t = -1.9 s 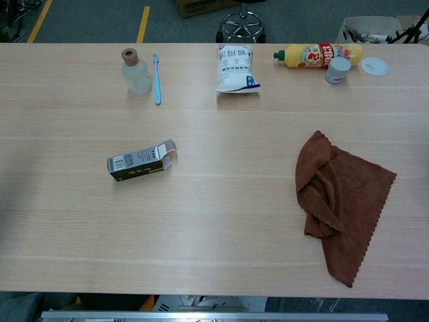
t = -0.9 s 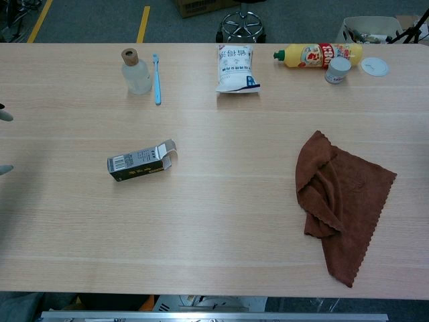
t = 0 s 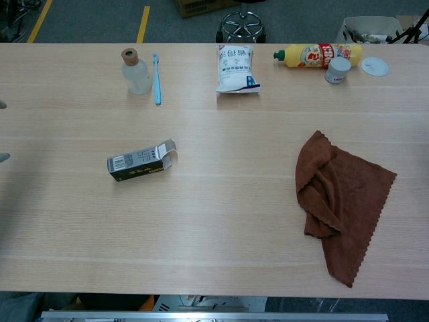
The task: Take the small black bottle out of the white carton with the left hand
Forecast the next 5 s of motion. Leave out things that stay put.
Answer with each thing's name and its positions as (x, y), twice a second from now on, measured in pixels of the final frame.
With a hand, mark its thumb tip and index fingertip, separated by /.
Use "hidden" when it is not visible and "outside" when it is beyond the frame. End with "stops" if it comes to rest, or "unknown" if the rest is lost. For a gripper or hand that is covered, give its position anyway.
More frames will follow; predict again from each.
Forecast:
left robot hand: (9, 156)/(6, 106) (11, 153)/(9, 104) (25, 160)/(27, 111) (44, 166)/(51, 117) (80, 172)/(80, 133) (96, 176)/(98, 138) (105, 183)/(112, 145) (113, 180)/(119, 143) (111, 178)/(118, 143) (114, 179)/(122, 146) (118, 175)/(126, 142)

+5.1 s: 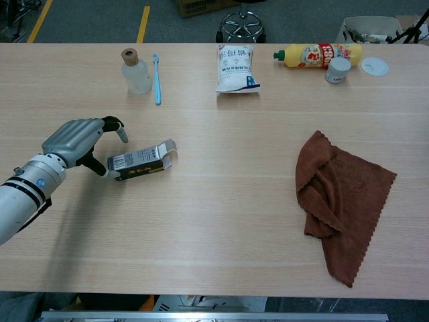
white and black carton: (141, 161) (141, 160) (141, 160) (141, 160) (141, 160) (140, 159) (133, 155) (117, 144) (99, 127) (92, 110) (91, 102)
left robot hand: (119, 174)/(127, 142) (117, 170)/(124, 138) (119, 167)/(120, 144) (119, 167)/(120, 147) (121, 168)/(120, 148) (121, 168)/(119, 148) (114, 164)/(113, 144) (96, 152)/(98, 131) (76, 131)/(80, 111) (66, 109)/(73, 92) (64, 101)/(72, 85)

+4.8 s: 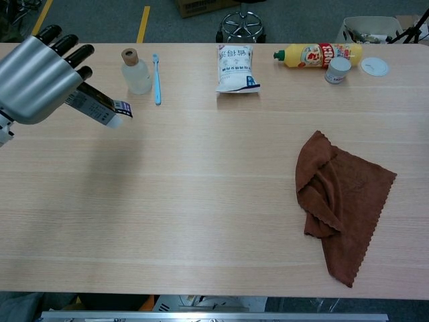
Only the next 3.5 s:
white and black carton: (92, 104) (90, 100) (86, 97) (79, 105) (74, 135) (79, 152) (85, 162) (85, 162)
small black bottle with red cap: hidden hidden (135, 139) (149, 143) stops
left robot hand: (66, 103)/(73, 87) (62, 99)/(69, 82) (58, 96)/(65, 79) (56, 109)/(59, 88) (55, 143)/(54, 122) (58, 159)/(60, 129) (57, 156)/(60, 119) (42, 117)/(34, 75)

